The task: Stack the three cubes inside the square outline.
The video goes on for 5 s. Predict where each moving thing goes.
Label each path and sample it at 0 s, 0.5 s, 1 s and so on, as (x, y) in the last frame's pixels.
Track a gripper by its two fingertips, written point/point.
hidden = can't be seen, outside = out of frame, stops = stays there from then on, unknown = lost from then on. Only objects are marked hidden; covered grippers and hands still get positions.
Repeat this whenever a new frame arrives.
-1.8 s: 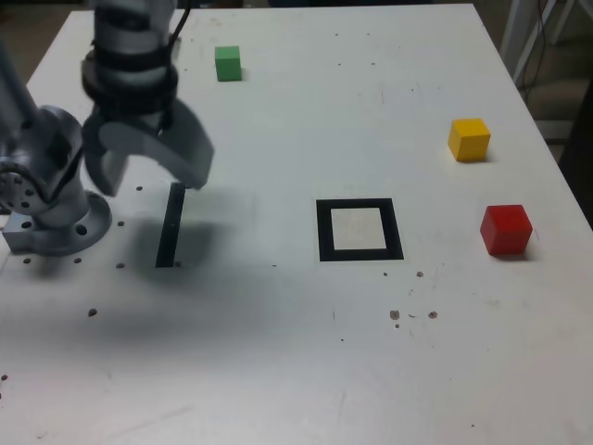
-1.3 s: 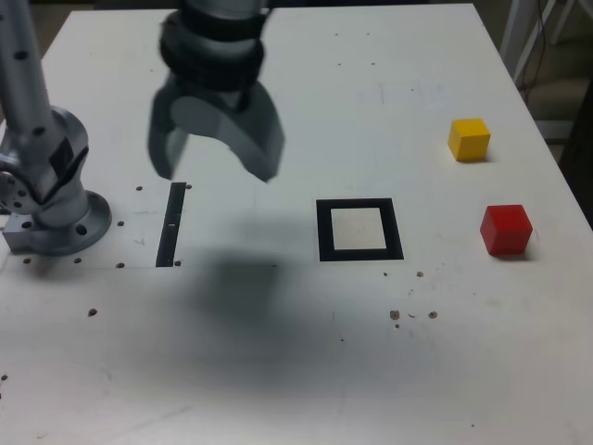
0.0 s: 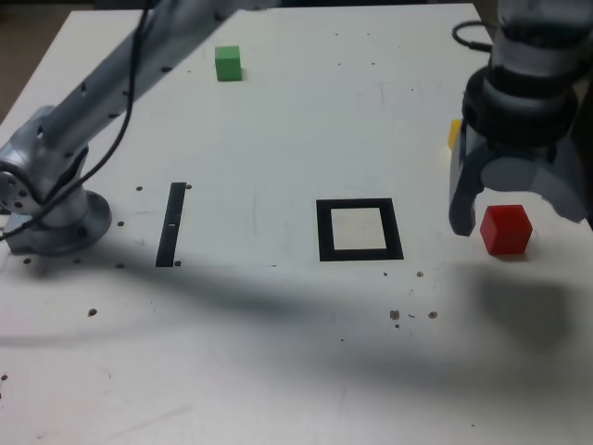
red cube: (506, 230) (506, 230) (506, 230) (506, 230) (506, 230) (499, 219) (446, 170) (357, 184) (332, 200) (350, 206) (355, 215)
gripper: (570, 232)/(471, 218) (558, 236)/(472, 222) (551, 246)/(482, 236) (544, 248)/(485, 240) (530, 243)/(485, 237) (521, 236)/(491, 233) (454, 176)/(424, 171) (385, 190)/(357, 186) (326, 226)/(299, 220) (366, 211)/(339, 208) (395, 226)/(338, 220)

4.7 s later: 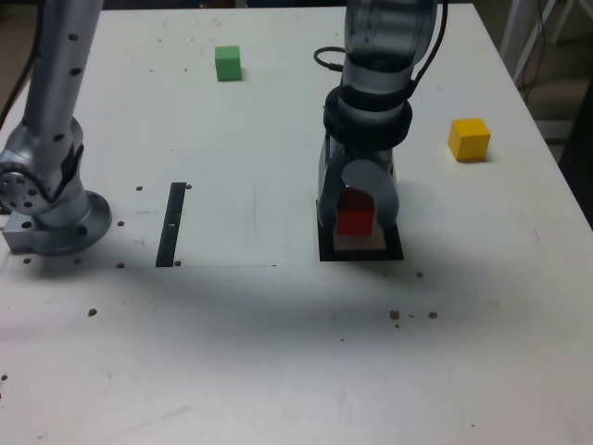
yellow cube: (469, 140) (469, 140) (469, 140) (469, 140) (469, 140) (469, 140) (469, 140) (469, 140) (468, 139) (456, 130) (418, 112)
gripper: (370, 220)/(343, 218) (411, 228)/(336, 220) (411, 178)/(329, 171) (448, 166)/(369, 144) (540, 85)/(458, 89) (514, 114)/(444, 112) (507, 143)/(447, 140) (496, 143)/(455, 141) (494, 153)/(454, 151) (482, 140)/(451, 138) (438, 118)/(403, 116)

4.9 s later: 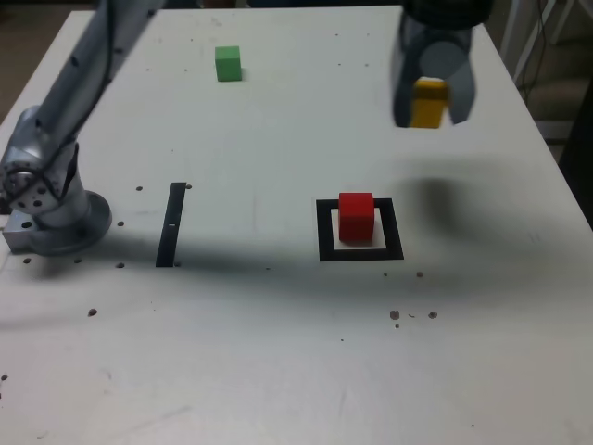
yellow cube: (428, 103) (379, 149) (357, 177) (358, 186) (361, 189) stops
gripper: (447, 122)/(412, 119) (389, 173)/(352, 168) (382, 194)/(346, 191) (393, 203)/(347, 201) (419, 204)/(341, 201) (396, 159)/(309, 155) (372, 73)/(293, 76) (293, 26)/(229, 26) (245, 46)/(188, 41) (258, 75)/(206, 68) (246, 78)/(219, 75)

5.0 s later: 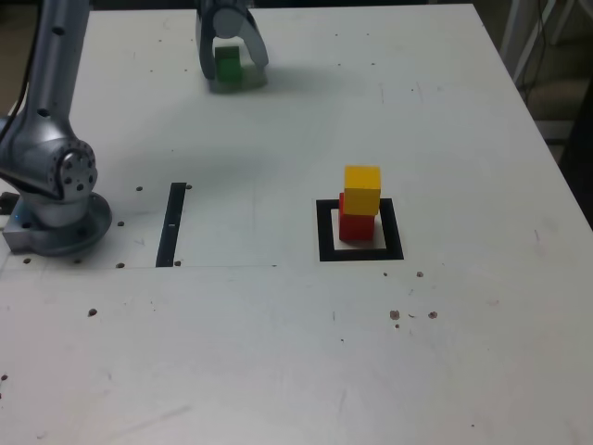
green cube: (228, 63) (231, 63) (246, 48) (284, 52) (317, 73) (343, 117) (359, 146) (359, 156) (360, 162) stops
gripper: (246, 78)/(219, 75) (236, 73)/(223, 73) (248, 56)/(241, 55) (291, 53)/(283, 52) (318, 86)/(307, 86) (339, 138)/(327, 137) (370, 164)/(354, 162) (368, 172)/(345, 169) (392, 184)/(344, 178) (418, 184)/(331, 172) (421, 115)/(323, 115)

